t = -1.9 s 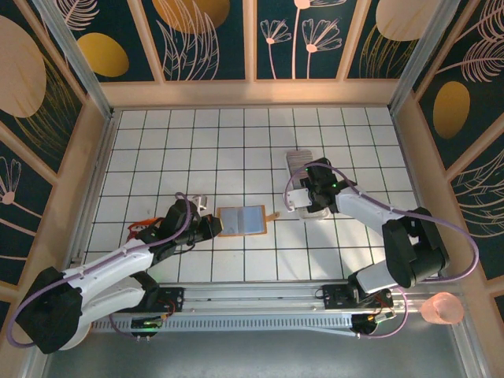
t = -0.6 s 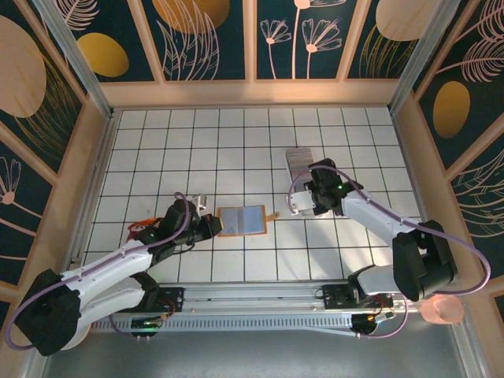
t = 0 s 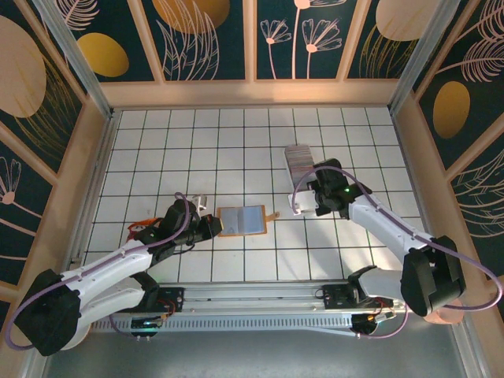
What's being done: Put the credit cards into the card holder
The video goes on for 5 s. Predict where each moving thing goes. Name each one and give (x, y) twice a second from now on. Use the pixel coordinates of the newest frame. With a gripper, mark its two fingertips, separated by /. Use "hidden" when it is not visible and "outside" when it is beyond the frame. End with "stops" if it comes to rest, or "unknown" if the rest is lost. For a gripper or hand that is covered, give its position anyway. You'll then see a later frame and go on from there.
white patterned credit card: hidden hidden (273, 178) (254, 194) (251, 205) (247, 216) (246, 219) (243, 217) (243, 220) stops
robot's right gripper: (312, 196)/(312, 196) (301, 171)/(301, 171) (277, 177)/(277, 177) (259, 192)/(259, 192) (247, 212)/(248, 212) (247, 216)/(248, 216) (246, 217)/(246, 217) (243, 215)/(243, 215) (244, 217)/(244, 218) stops

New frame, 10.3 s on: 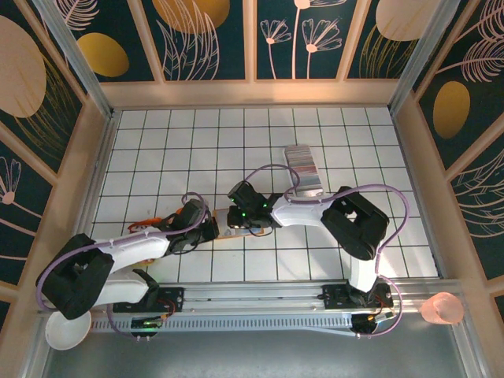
robot's right gripper: (231, 222)/(235, 222) (235, 213)/(243, 213) (249, 225)/(257, 226) (248, 227)/(256, 228) (242, 226)/(252, 227) (233, 225)/(242, 227) (224, 225)/(233, 227) (214, 215)/(222, 217) (242, 176)/(250, 175) (273, 171)/(280, 159) (311, 201)/(311, 176)

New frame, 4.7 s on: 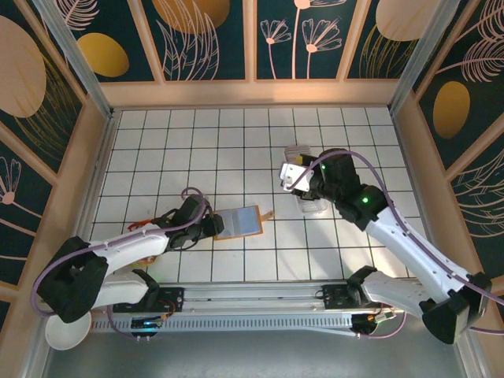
robot's right gripper: (292, 180)/(297, 162) (314, 203)/(312, 179) (314, 202)/(310, 179) (310, 201)/(304, 179) (307, 195)/(303, 176) (308, 192)/(306, 184) (308, 188)/(307, 183) (308, 185)/(308, 184) (310, 185)/(310, 185) (313, 186)/(313, 186) (286, 183)/(286, 183)

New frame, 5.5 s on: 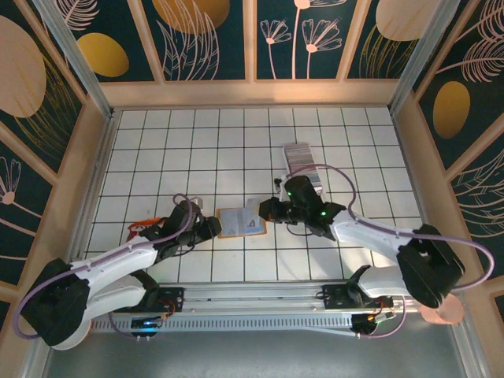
white patterned credit card: (255, 213) (248, 215) (249, 216) (248, 216) (247, 216) (246, 217) (244, 221) (243, 221) (243, 220) stops
robot's right gripper: (259, 210)/(259, 210) (249, 209)/(249, 209) (251, 212)/(251, 212) (249, 214)/(249, 214) (249, 215)/(249, 215) (247, 214)/(247, 214) (248, 218)/(248, 218) (244, 219)/(244, 220) (245, 219)/(245, 219) (249, 216)/(249, 216) (249, 217)/(249, 217)

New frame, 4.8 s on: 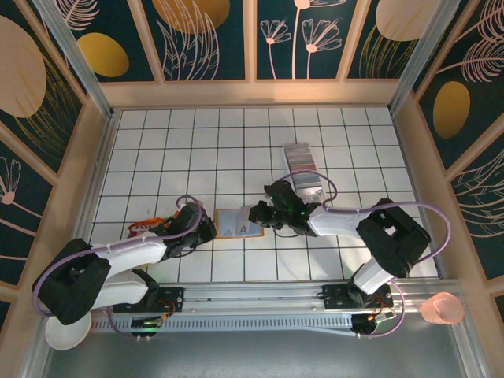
robot's left gripper: (213, 229)/(213, 229) (213, 229)/(213, 229) (213, 229)/(213, 229) (213, 229)/(213, 229) (213, 229)/(213, 229) (213, 229)/(213, 229) (213, 229)/(213, 229) (213, 229)/(213, 229) (212, 228)/(212, 228) (221, 223)/(221, 223) (222, 228)/(222, 228)

